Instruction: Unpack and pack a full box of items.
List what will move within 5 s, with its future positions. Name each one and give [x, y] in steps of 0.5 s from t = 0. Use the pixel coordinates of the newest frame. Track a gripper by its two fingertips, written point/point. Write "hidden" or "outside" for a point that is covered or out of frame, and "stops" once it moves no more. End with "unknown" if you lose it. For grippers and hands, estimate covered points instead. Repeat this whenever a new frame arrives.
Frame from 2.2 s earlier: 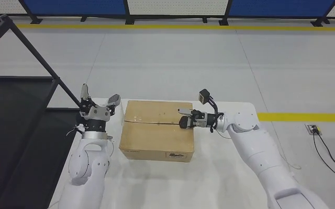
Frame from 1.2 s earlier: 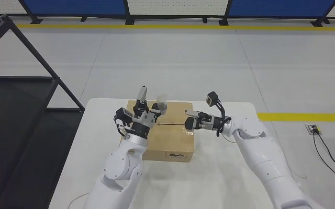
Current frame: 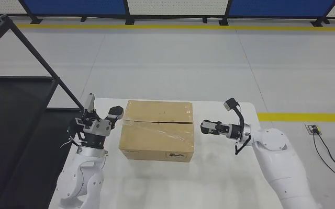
clear packing tape strip: [158, 130] [158, 130] [158, 130] [158, 130] [158, 129] [158, 128] [154, 123] [148, 116] [151, 122] [156, 128] [160, 133]
robot's left gripper: [120, 108]/[89, 94] [112, 112]/[81, 98] [113, 107]/[79, 93] [113, 107]/[79, 94] [114, 107]/[81, 93] [110, 106]/[76, 92] [95, 107]/[57, 96] [91, 110]/[52, 100] [93, 112]/[54, 102] [97, 117]/[61, 105] [100, 117]/[65, 104]
robot's right gripper: [203, 124]/[202, 126] [202, 133]/[201, 131] [191, 137]/[194, 137] [191, 135]/[194, 136] [193, 135]/[195, 135] [192, 130]/[192, 130] [182, 119]/[182, 119] [167, 108]/[167, 108] [157, 102]/[157, 102] [140, 104]/[140, 104] [175, 108]/[173, 106]

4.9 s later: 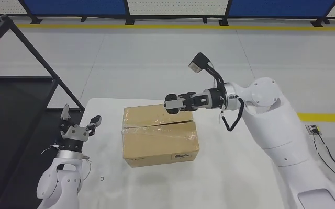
cardboard box: [160, 135] [160, 135] [160, 135] [160, 135] [160, 135] [160, 135] [160, 135] [160, 135] [160, 136] [161, 138] [163, 142]
clear packing tape strip: [160, 133] [160, 133] [160, 133] [160, 133] [160, 133] [158, 132] [155, 131] [148, 130] [137, 128] [133, 125] [136, 128]
robot's left gripper: [99, 117]/[64, 105] [106, 114]/[73, 100] [111, 115]/[78, 100] [111, 115]/[80, 100] [110, 114]/[78, 99] [107, 114]/[74, 100] [104, 115]/[69, 102] [97, 118]/[60, 107] [93, 122]/[54, 113] [94, 125]/[55, 115] [95, 126]/[57, 116]
robot's right gripper: [166, 105]/[166, 104] [209, 124]/[205, 120] [211, 126]/[210, 130] [204, 130]/[203, 138] [201, 132]/[200, 140] [194, 132]/[194, 139] [189, 134]/[189, 134] [170, 129]/[170, 129] [147, 123]/[147, 123] [134, 118]/[134, 118] [130, 115]/[130, 115]

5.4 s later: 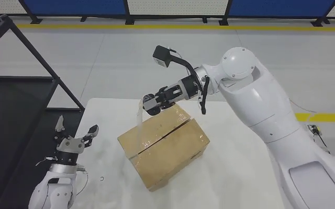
clear packing tape strip: [139, 131] [145, 131] [151, 131] [154, 132] [157, 134] [160, 136] [161, 136] [161, 136] [162, 137] [164, 139] [164, 140]
robot's left gripper: [98, 126]/[58, 115] [112, 145]/[82, 124] [128, 151]/[108, 131] [135, 152]/[119, 132] [135, 155]/[121, 135] [136, 155]/[124, 135] [137, 155]/[125, 135] [137, 156]/[126, 136] [136, 156]/[124, 136] [137, 157]/[125, 137] [137, 158]/[126, 138]
robot's right gripper: [144, 108]/[144, 108] [159, 107]/[160, 107] [167, 110]/[167, 110] [175, 111]/[175, 111] [180, 113]/[180, 113] [184, 115]/[184, 115] [186, 120]/[186, 120] [186, 114]/[186, 114] [188, 118]/[188, 118] [190, 121]/[190, 121] [188, 122]/[191, 122]

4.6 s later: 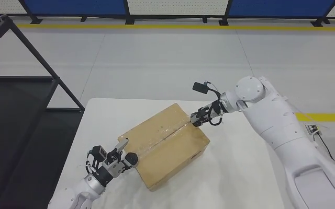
robot's right gripper: [190, 122]/[190, 122] [187, 122]/[192, 122] [185, 117]/[193, 118] [185, 112]/[194, 114] [188, 114]/[189, 114] [190, 109]/[197, 112] [197, 119]/[202, 122] [196, 121]/[201, 124] [197, 123]/[197, 123] [193, 117]/[193, 117] [191, 112]/[191, 112]

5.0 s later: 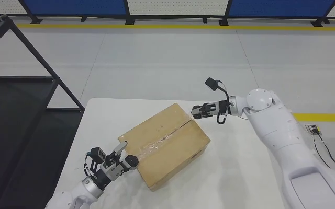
robot's left gripper: [136, 160]/[124, 140] [136, 160]/[124, 140] [137, 160]/[126, 140] [138, 160]/[127, 141] [138, 160]/[127, 141] [138, 161]/[128, 141] [138, 161]/[128, 141] [138, 161]/[127, 141] [138, 160]/[127, 141] [137, 159]/[125, 139] [116, 145]/[93, 129]
robot's right gripper: [191, 112]/[191, 112] [192, 112]/[192, 112] [195, 116]/[195, 116] [194, 115]/[198, 117] [190, 104]/[197, 107] [173, 122]/[174, 122] [179, 124]/[179, 124] [172, 134]/[172, 134] [164, 137]/[164, 137] [157, 143]/[158, 143] [145, 149]/[145, 149]

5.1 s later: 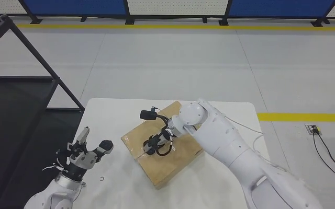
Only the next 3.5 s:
cardboard box: [167, 143] [167, 143] [167, 143] [167, 143] [167, 143] [165, 145] [161, 147] [161, 146]
clear packing tape strip: [166, 139] [166, 139] [166, 139] [166, 139] [166, 139] [163, 141] [158, 143] [157, 143]
robot's left gripper: [111, 143]/[84, 127] [108, 138]/[76, 124] [109, 138]/[78, 124] [110, 138]/[78, 123] [111, 138]/[80, 123] [114, 137]/[84, 121] [114, 138]/[84, 122] [114, 140]/[84, 125]
robot's right gripper: [144, 150]/[144, 150] [151, 146]/[151, 146] [165, 133]/[165, 133] [179, 121]/[179, 121] [191, 114]/[191, 114] [189, 120]/[189, 120] [187, 117]/[187, 117] [174, 129]/[174, 129]

